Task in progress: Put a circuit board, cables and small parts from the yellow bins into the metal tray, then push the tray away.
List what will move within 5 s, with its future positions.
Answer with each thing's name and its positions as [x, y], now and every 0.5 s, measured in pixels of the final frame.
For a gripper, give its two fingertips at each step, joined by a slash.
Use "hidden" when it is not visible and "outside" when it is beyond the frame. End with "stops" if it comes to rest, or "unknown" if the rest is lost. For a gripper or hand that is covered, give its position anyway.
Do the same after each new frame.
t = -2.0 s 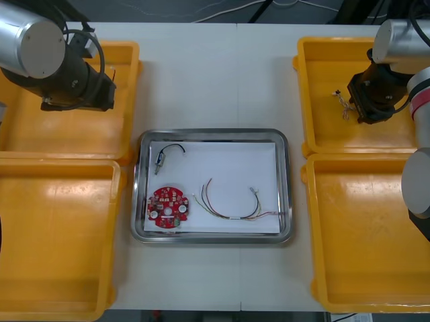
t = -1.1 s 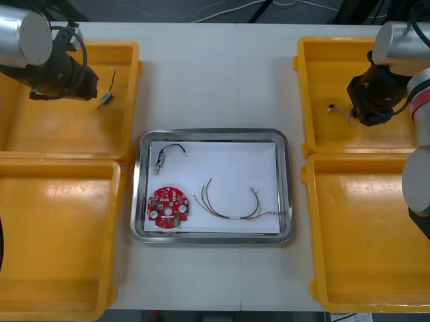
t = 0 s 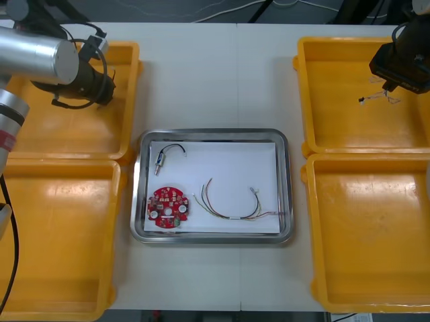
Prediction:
small metal solenoid with straight wire: [107, 94] hidden hidden hidden [91, 94] [87, 91] [105, 112] [128, 139] hidden hidden hidden
thin twisted grey cable: [383, 91] [375, 93] [352, 105] [308, 130] [263, 155] [243, 162] [241, 159] [244, 155] stops
robot's left gripper: [111, 94]/[93, 88] [109, 97]/[102, 94] [109, 98]/[105, 96] [105, 99]/[100, 96] [96, 100]/[91, 98] [91, 97]/[85, 95] [108, 111]/[101, 110] [133, 143]/[126, 144] [146, 148]/[140, 148] [133, 144]/[126, 144] [145, 142]/[138, 142]
robot's right gripper: [387, 89]/[387, 90] [390, 93]/[390, 93] [357, 113]/[357, 113] [314, 134]/[314, 134] [277, 152]/[277, 152] [252, 161]/[252, 161] [253, 155]/[253, 155] [251, 166]/[250, 145] [261, 166]/[260, 145] [273, 151]/[279, 129] [302, 147]/[319, 131]

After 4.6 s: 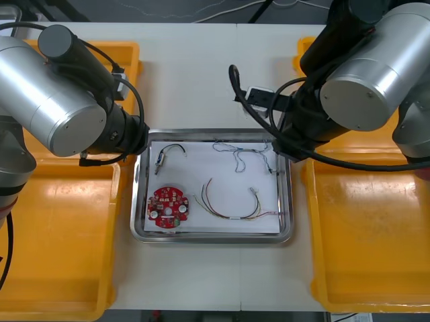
small metal solenoid with straight wire: hidden hidden hidden hidden [167, 159] [171, 160] [176, 160] stops
robot's left gripper: [133, 144]/[126, 144] [150, 145]/[144, 144] [172, 159]/[166, 158] [170, 167]/[165, 166] [174, 162]/[168, 161] [180, 160]/[175, 159] [183, 160]/[177, 159] [181, 161]/[175, 160] [182, 162]/[171, 160] [189, 163]/[169, 159] [173, 147]/[151, 145]
robot's right gripper: [277, 150]/[285, 129] [308, 144]/[327, 130] [344, 143]/[367, 136] [371, 161]/[395, 158] [375, 169]/[399, 168] [374, 170]/[398, 169] [374, 170]/[398, 168] [373, 169]/[397, 168] [371, 168]/[395, 166] [369, 166]/[393, 163] [337, 177]/[359, 169]

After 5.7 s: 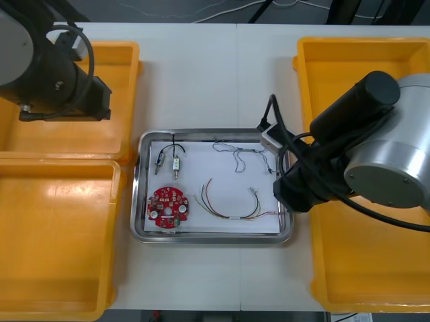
metal tray: [212, 186] [212, 186] [212, 186] [212, 186] [212, 186] [212, 186] [213, 178] [214, 170] [214, 162] [221, 139] [227, 116]
red circuit board: [168, 207] [168, 207] [168, 207] [168, 207] [168, 207] [168, 207] [169, 200] [170, 193] [171, 185] [179, 160] [186, 135]
multicoloured wire harness: [234, 204] [234, 204] [234, 204] [234, 204] [234, 204] [234, 204] [234, 196] [235, 187] [236, 179] [241, 157] [246, 135]
small metal part with curved wires: [167, 157] [167, 157] [167, 157] [167, 157] [167, 157] [167, 157] [167, 151] [168, 144] [168, 138] [177, 116] [185, 93]
small metal solenoid with straight wire: [176, 162] [176, 162] [176, 162] [176, 162] [176, 162] [176, 162] [176, 155] [177, 148] [177, 141] [186, 118] [195, 95]
thin twisted grey cable: [245, 155] [245, 155] [245, 155] [245, 155] [245, 155] [245, 155] [245, 147] [245, 140] [245, 132] [252, 113] [259, 93]
robot's left gripper: [106, 116]/[82, 116] [56, 127]/[31, 123] [37, 139]/[12, 136] [35, 143]/[9, 141] [37, 145]/[12, 143] stops
robot's right gripper: [277, 198]/[293, 182] [247, 222]/[256, 199] [227, 232]/[227, 208] [223, 244]/[221, 219] [224, 256]/[222, 232] [222, 253]/[221, 229] [218, 244]/[218, 237] [215, 232]/[215, 226] [223, 215]/[222, 209] [228, 192]/[228, 186] [233, 165]/[233, 160]

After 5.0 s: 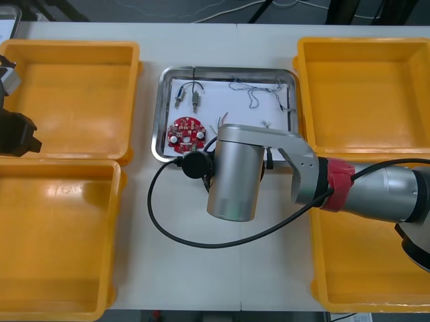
metal tray: [227, 116] [216, 100] [215, 85] [217, 73] [219, 67] stops
red circuit board: [186, 135] [177, 122] [177, 107] [180, 94] [182, 86] stops
multicoloured wire harness: [246, 135] [236, 117] [235, 102] [236, 91] [239, 85] [240, 83] [240, 83] hidden [240, 83] stops
small metal part with curved wires: [185, 93] [172, 81] [173, 68] [177, 57] [180, 50] stops
small metal solenoid with straight wire: [195, 95] [181, 83] [182, 69] [186, 57] [189, 50] [191, 48] [191, 48] hidden [191, 48] stops
thin twisted grey cable: [259, 93] [243, 76] [243, 63] [246, 54] [249, 49] [250, 48] [250, 48] hidden [250, 48] stops
robot's right gripper: [233, 165]/[233, 160] [223, 146]/[222, 141] [222, 130]/[221, 125] [222, 117]/[222, 112] [226, 109]/[226, 104] [226, 117]/[227, 97] [228, 117]/[227, 96] [241, 138]/[253, 118] [272, 154]/[293, 141] [319, 155]/[344, 150] [362, 160]/[389, 160]

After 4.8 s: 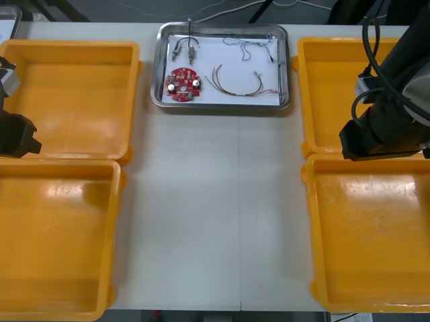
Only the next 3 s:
robot's right gripper: [346, 156]/[373, 154] [385, 167]/[413, 170] [401, 166]/[428, 167] [392, 173]/[417, 175] [386, 178]/[411, 180] stops

